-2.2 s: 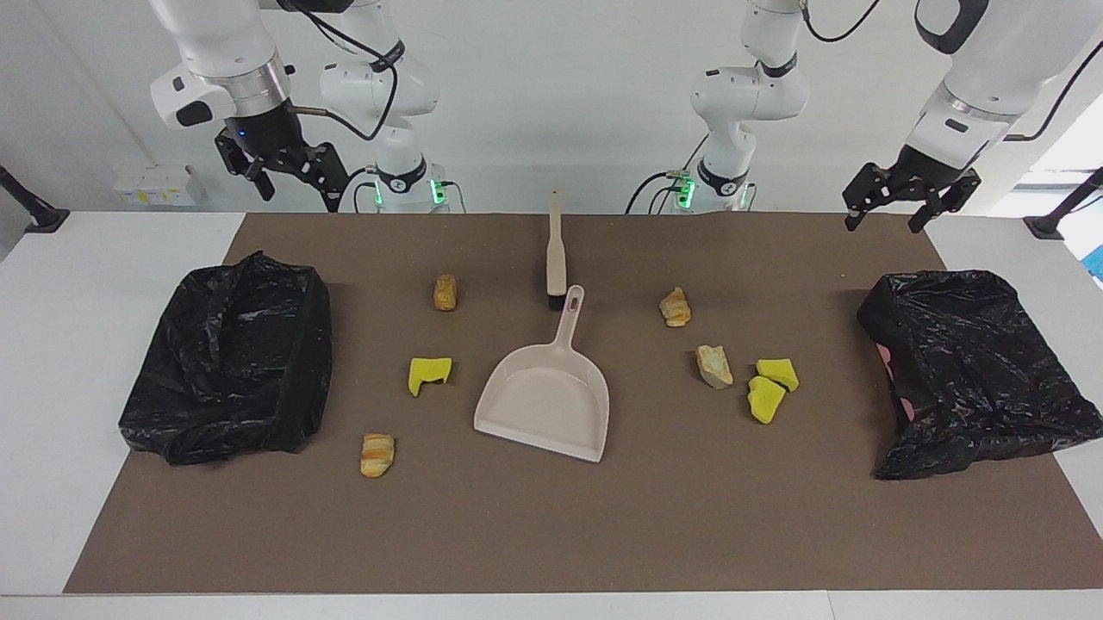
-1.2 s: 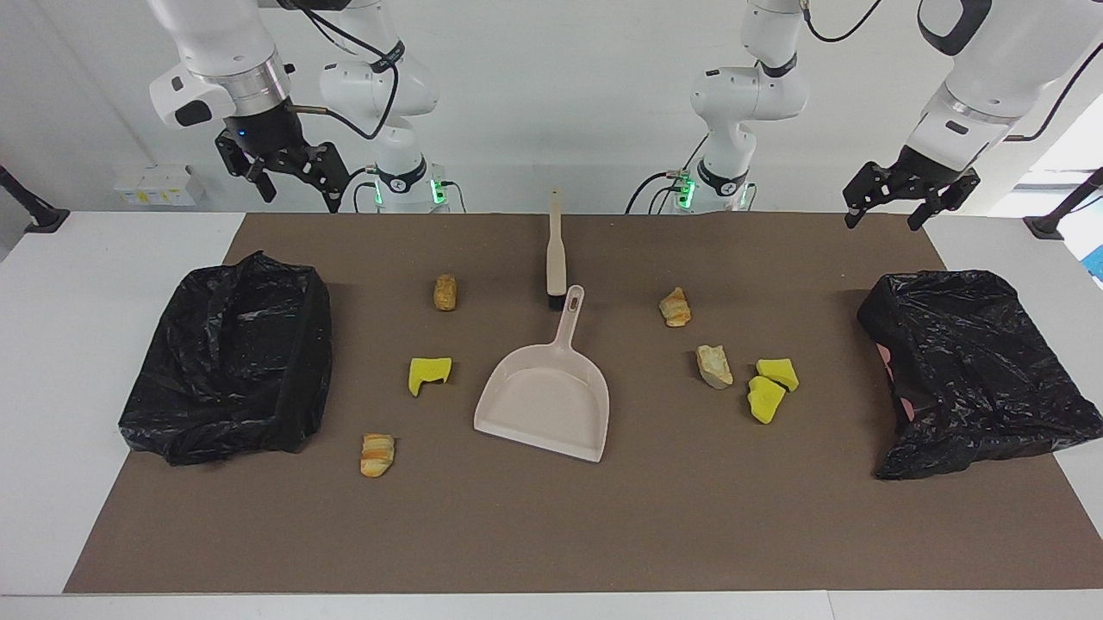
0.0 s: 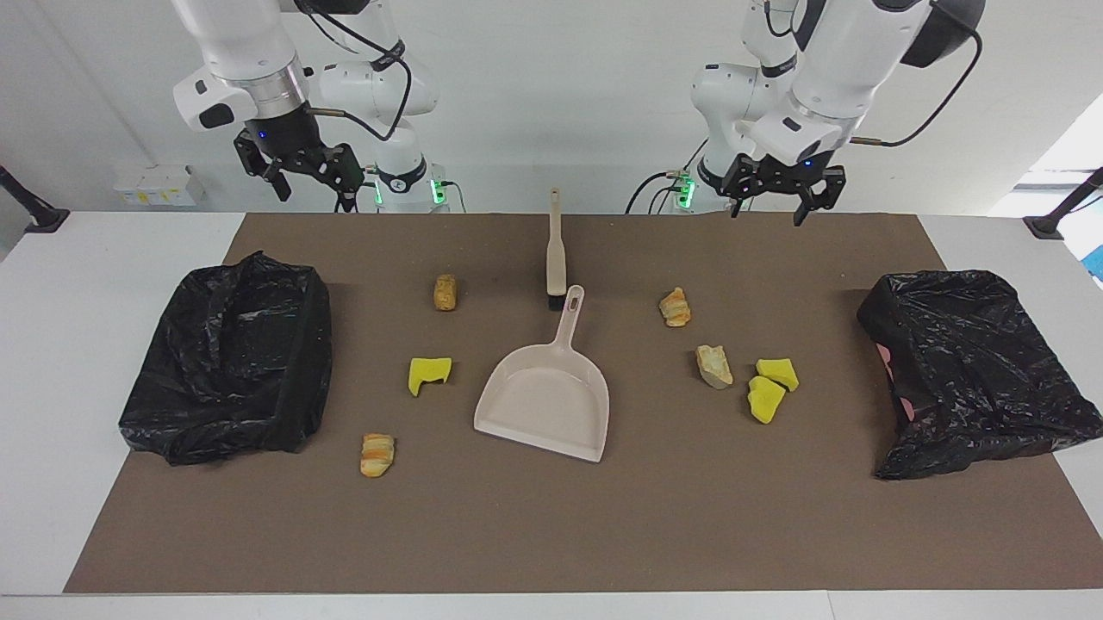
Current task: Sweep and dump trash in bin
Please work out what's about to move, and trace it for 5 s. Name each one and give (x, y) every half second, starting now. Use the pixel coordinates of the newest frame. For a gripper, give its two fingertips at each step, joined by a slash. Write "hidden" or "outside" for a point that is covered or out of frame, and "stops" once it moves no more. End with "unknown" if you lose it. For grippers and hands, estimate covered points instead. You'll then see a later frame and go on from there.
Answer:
beige dustpan: (545, 389) (545, 389) (545, 389) (545, 389) (545, 389) (545, 389) (543, 391) (553, 395) (572, 397) (574, 394) (561, 374)
beige hand brush: (555, 257) (555, 257) (555, 257) hidden hidden hidden hidden hidden hidden (597, 282) (654, 304)
robot's left gripper: (734, 214)/(792, 221) (646, 188)/(699, 197) (601, 185)/(647, 195) (562, 201)/(602, 214) (537, 225)/(575, 232) (532, 226)/(568, 231) (542, 226)/(565, 228) (550, 227)/(561, 228) (564, 231)/(575, 231) (590, 244)/(602, 245) (640, 262)/(652, 261)
robot's right gripper: (290, 198)/(348, 209) (366, 254)/(424, 263) (460, 316)/(513, 326) (530, 332)/(579, 344) (547, 334)/(591, 346) (553, 333)/(588, 342) (547, 344)/(571, 351) (552, 344)/(569, 347) (541, 354)/(556, 348) (520, 368)/(530, 356) (506, 366)/(510, 352)

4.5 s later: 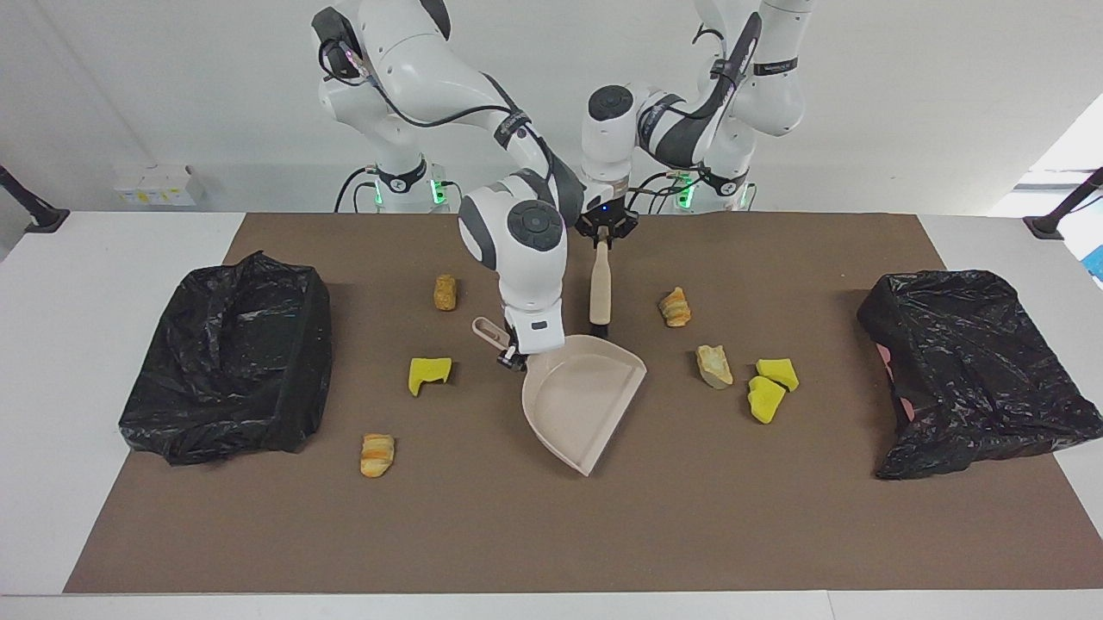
beige dustpan: (574, 393) (560, 373) (558, 356) (559, 344) stops
beige hand brush: (600, 284) (657, 305) (733, 328) (799, 347) (806, 359) (731, 359) (649, 335) (621, 320) (632, 308) (684, 286) (691, 275)
pale bread piece: (714, 365) (714, 365) (714, 365) (714, 365) (714, 365) (670, 363) (600, 345) (569, 334) stops
small yellow-green sponge piece: (779, 372) (779, 372) (779, 372) (779, 372) (770, 371) (705, 360) (631, 336) (598, 322) (587, 316) stops
yellow sponge chunk: (763, 400) (763, 400) (763, 400) (763, 400) (762, 400) (705, 396) (618, 377) (581, 365) (572, 362) stops
robot's left gripper: (593, 246)/(605, 247) (643, 263)/(655, 263) (712, 286)/(724, 284) (778, 303)/(790, 301) (787, 317)/(800, 316) (723, 319)/(735, 320) (648, 297)/(660, 299) (604, 277)/(616, 280) (612, 268)/(623, 267) (655, 247)/(666, 242) (659, 240)/(669, 235)
robot's right gripper: (520, 369)/(529, 356) (507, 365)/(510, 350) (510, 349)/(510, 335) stops

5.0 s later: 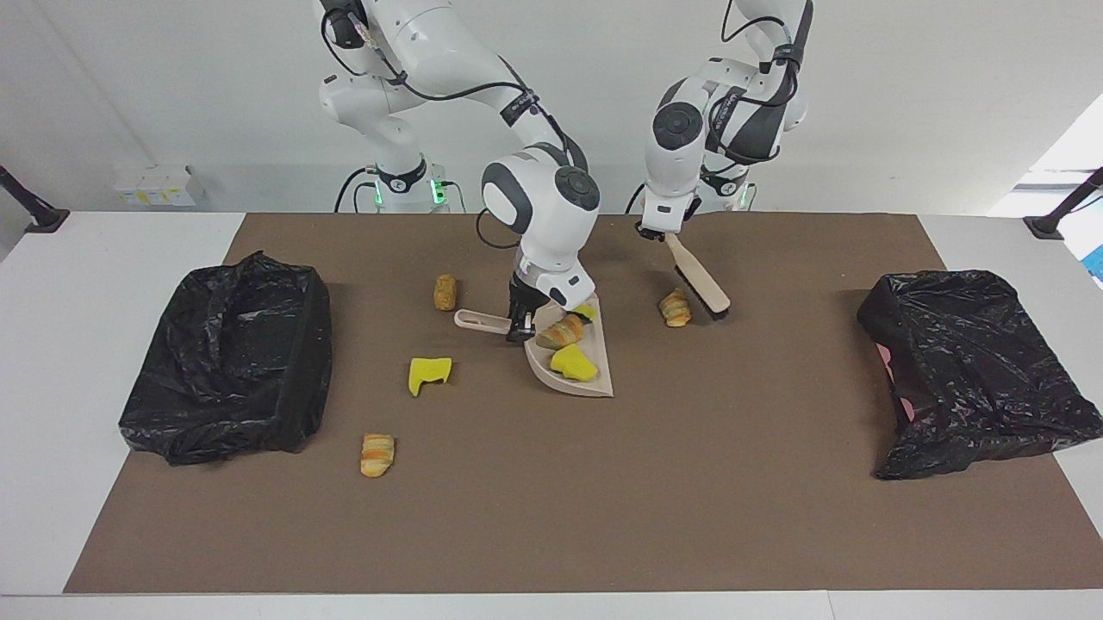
beige dustpan: (560, 341) (561, 340) (562, 339) (562, 338) (562, 338) (562, 338) (552, 340) (502, 331) (393, 305) (272, 294) (205, 298)
beige hand brush: (695, 274) (656, 292) (646, 305) (644, 306) (615, 307) (630, 317) (654, 327) (639, 317) (610, 290) (598, 274) (595, 270)
striped croissant piece: (676, 308) (640, 325) (620, 333) (612, 331) (593, 329) (586, 327) (579, 330) (536, 323) (434, 298) (315, 288) (248, 295)
pale bread piece: (562, 331) (563, 331) (564, 330) (564, 329) (559, 328) (553, 327) (544, 329) (497, 319) (392, 295) (273, 286) (204, 288)
small yellow-green sponge piece: (584, 313) (585, 312) (586, 311) (586, 310) (584, 309) (581, 308) (571, 308) (527, 296) (428, 269) (315, 258) (251, 265)
yellow sponge chunk: (572, 362) (574, 362) (576, 360) (576, 358) (576, 358) (576, 358) (566, 361) (515, 354) (402, 332) (275, 320) (204, 323)
robot's left gripper: (660, 240)/(670, 234) (632, 262)/(642, 258) (619, 261)/(631, 259) (639, 267)/(651, 265) (593, 263)/(604, 264) (623, 282)/(635, 282) (637, 288)/(648, 287) (624, 280)/(635, 279) (592, 249)/(603, 248) (583, 239)/(596, 239) (595, 261)/(635, 256)
robot's right gripper: (511, 341)/(510, 327) (511, 341)/(510, 327) (512, 342)/(512, 329) (512, 341)/(511, 328) (512, 341)/(511, 328) (512, 341)/(511, 328) (504, 344)/(504, 330) (459, 328)/(461, 314) (336, 301)/(343, 286) (203, 292)/(213, 277) (128, 283)/(139, 269)

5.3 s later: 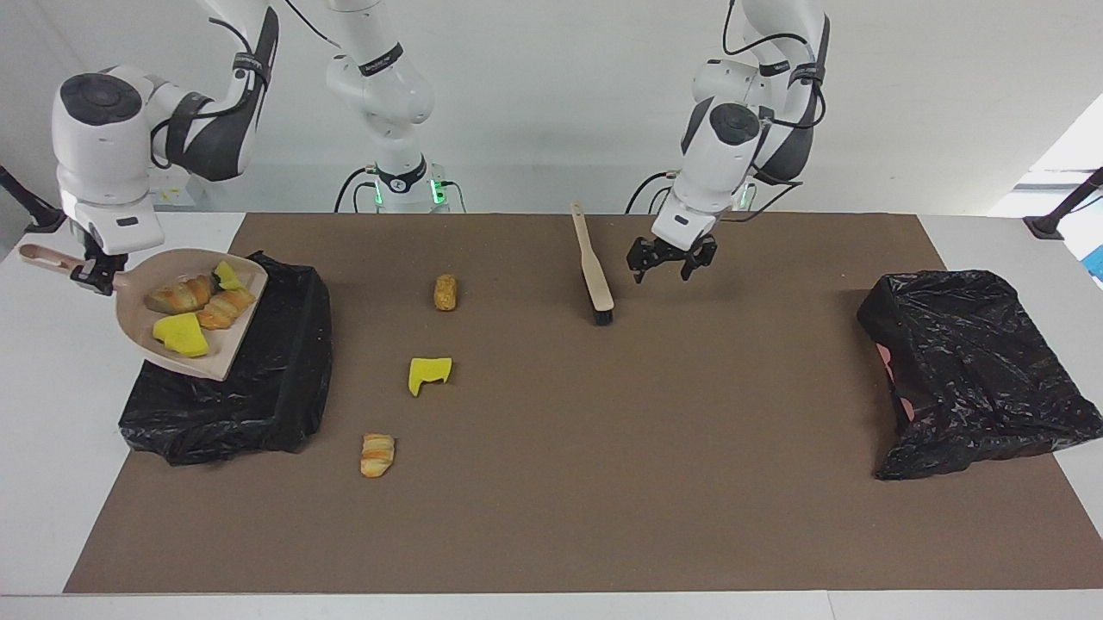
beige dustpan: (179, 308) (184, 308) (178, 302) (163, 287) (168, 276) (238, 308) (337, 371) (442, 415) (536, 424) (586, 426) (607, 429)
striped croissant piece: (224, 308) (258, 329) (275, 341) (272, 343) (272, 343) (272, 343) hidden (272, 343) stops
pale bread piece: (177, 296) (223, 302) (256, 310) (268, 317) stops
small yellow-green sponge piece: (227, 276) (262, 289) (283, 293) (288, 291) (288, 291) (288, 291) hidden (288, 291) stops
yellow sponge chunk: (181, 334) (192, 333) (208, 331) (231, 336) (233, 346) hidden (233, 346) stops
robot's left gripper: (635, 280)/(678, 277) (717, 297)/(765, 296) (802, 289)/(855, 291) (829, 284)/(883, 285) (847, 270)/(905, 272) (848, 253)/(906, 256) stops
robot's right gripper: (105, 291)/(115, 277) (119, 290)/(129, 276) (113, 265)/(121, 250) (92, 245)/(100, 229) (87, 222)/(97, 206) (164, 264)/(176, 249) (282, 325)/(298, 314) (409, 362)/(429, 356) (522, 365)/(541, 364) (577, 373)/(595, 374) (594, 373)/(612, 373)

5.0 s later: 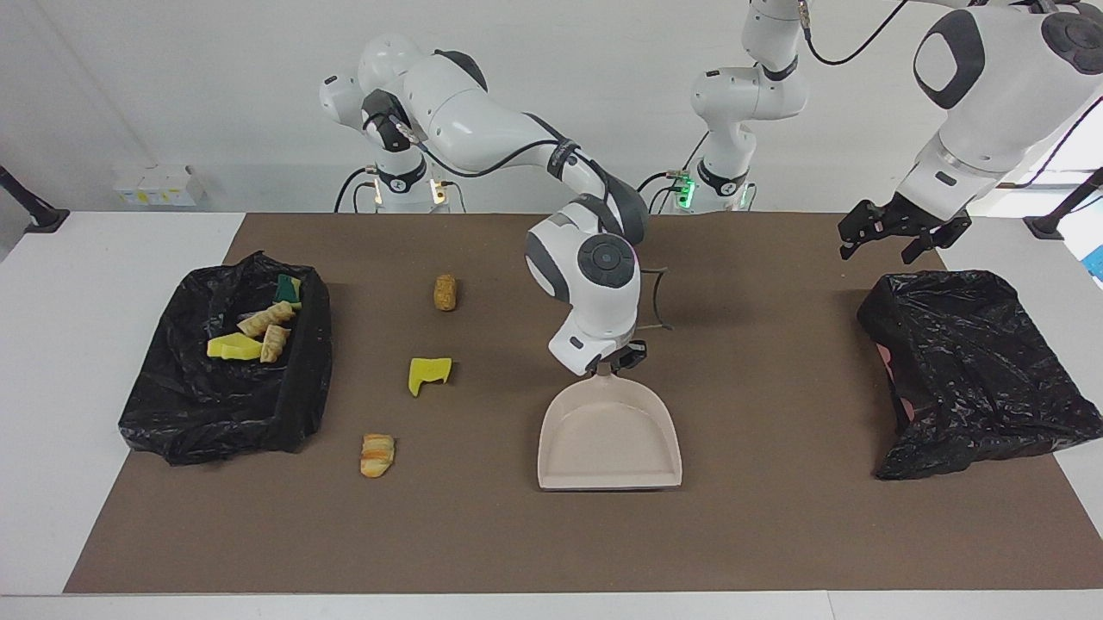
beige dustpan: (608, 429) (617, 424) (615, 427) (615, 429) (615, 429) (615, 429) (615, 429) (615, 429) (615, 429) (615, 432) (637, 433)
beige hand brush: hidden hidden hidden hidden (595, 270) (595, 270) (595, 270) (595, 270) (595, 270) (591, 269) (556, 265)
robot's left gripper: (847, 255)/(905, 258) (847, 255)/(905, 258) (847, 255)/(905, 258) (846, 256)/(904, 260) (783, 281)/(842, 286) (698, 322)/(753, 324) (618, 345)/(670, 346) (582, 345)/(630, 346) (585, 348)/(618, 348) (598, 351)/(614, 351) (637, 354)/(654, 356)
robot's right gripper: (595, 374)/(612, 374) (602, 370)/(619, 370) (593, 374)/(619, 373) (575, 369)/(625, 368) (562, 289)/(617, 289) (554, 232)/(602, 230) (563, 227)/(606, 222) (565, 222)/(604, 217) (562, 219)/(594, 215) (575, 226)/(587, 224) (570, 219)/(581, 221)

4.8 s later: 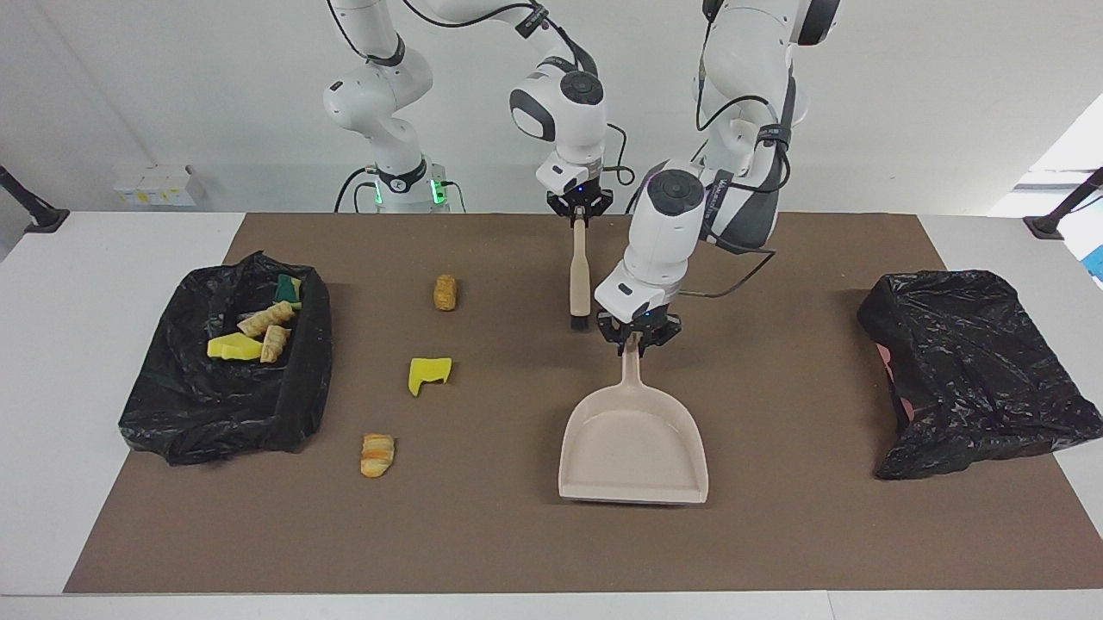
beige dustpan: (632, 437) (645, 424) (635, 399) (606, 361) (572, 323) (569, 321) (574, 328) (576, 333) (574, 336) (567, 338) (562, 336)
beige hand brush: (579, 272) (518, 253) (464, 246) (449, 255) (463, 289) (502, 312) (541, 302) (462, 354) (394, 409) (344, 454) (359, 438)
small brown bread roll: (445, 293) (445, 293) (445, 293) (447, 296) (465, 319) (513, 345) (588, 348) stops
robot's left gripper: (621, 354)/(638, 355) (668, 351)/(685, 356) (690, 332)/(703, 343) (674, 318)/(683, 331) (638, 288)/(642, 300) (635, 291)/(640, 302) (646, 297)/(651, 309) (649, 299)/(655, 311) (639, 296)/(647, 308) (629, 292)/(637, 303) (623, 289)/(632, 300)
robot's right gripper: (574, 226)/(585, 226) (541, 208)/(552, 211) (493, 198)/(503, 206) (487, 208)/(496, 215) (496, 244)/(506, 250) (523, 261)/(534, 264) (535, 247)/(547, 246) (463, 284)/(476, 282) (382, 342)/(397, 340) (326, 377)/(342, 376) (347, 364)/(362, 363)

